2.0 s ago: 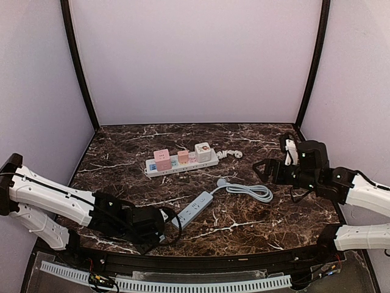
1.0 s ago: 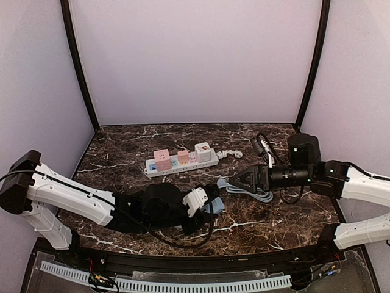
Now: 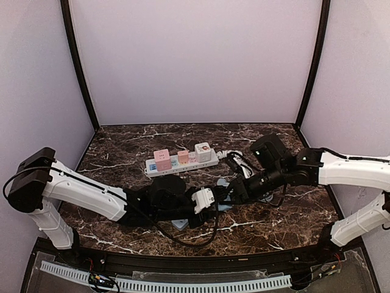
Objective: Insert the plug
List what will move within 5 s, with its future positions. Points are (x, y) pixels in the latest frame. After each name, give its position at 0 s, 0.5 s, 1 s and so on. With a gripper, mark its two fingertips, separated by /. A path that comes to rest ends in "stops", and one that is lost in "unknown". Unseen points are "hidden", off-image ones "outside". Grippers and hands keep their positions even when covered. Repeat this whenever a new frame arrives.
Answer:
light blue plug adapter: (224, 204) (222, 203) (235, 190) (257, 176) (258, 180) (261, 182) (260, 185) (249, 190) (235, 197) (226, 206) (227, 210)
light blue power strip: (193, 210) (193, 210) (193, 210) (193, 210) (195, 209) (205, 210) (218, 215) (222, 217) stops
robot's left gripper: (219, 199)/(223, 211) (217, 197)/(222, 214) (204, 186)/(219, 211) (185, 193)/(202, 207) (193, 205)/(202, 212) (205, 205)/(215, 209) (219, 209)/(236, 217) (194, 179)/(215, 189) (142, 163)/(166, 170) (123, 160)/(147, 164) (123, 160)/(147, 164)
robot's right gripper: (219, 203)/(226, 202) (218, 204)/(224, 204) (232, 185)/(238, 186) (256, 176)/(262, 177) (257, 178)/(263, 179) (260, 179)/(265, 180) (261, 181)/(267, 182) (253, 183)/(259, 184) (229, 195)/(235, 197) (222, 202)/(229, 204) (226, 207)/(233, 210)

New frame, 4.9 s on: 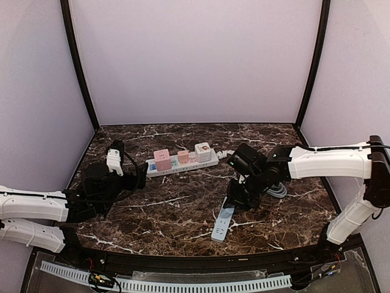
robot's right gripper: (225, 207)/(231, 210) (226, 208)/(232, 211) (225, 206)/(232, 209) (225, 207)/(232, 209) (221, 206)/(228, 207) (222, 210)/(229, 211) (222, 208)/(229, 209) (217, 203)/(238, 206) (212, 187)/(240, 189) (221, 158)/(249, 159) (254, 141)/(281, 143)

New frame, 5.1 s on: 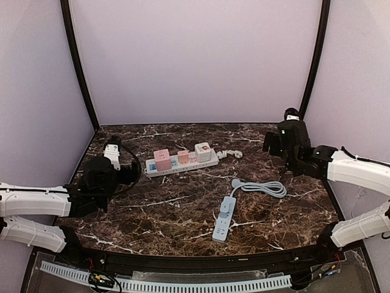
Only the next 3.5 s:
robot's left gripper: (112, 155)/(137, 159) (82, 157)/(107, 156) (75, 161)/(98, 159) (82, 161)/(102, 161) (83, 156)/(104, 155) stops
robot's right gripper: (268, 136)/(293, 140) (285, 153)/(308, 153) (286, 158)/(308, 157) (292, 153)/(313, 153) (292, 149)/(313, 150) stops

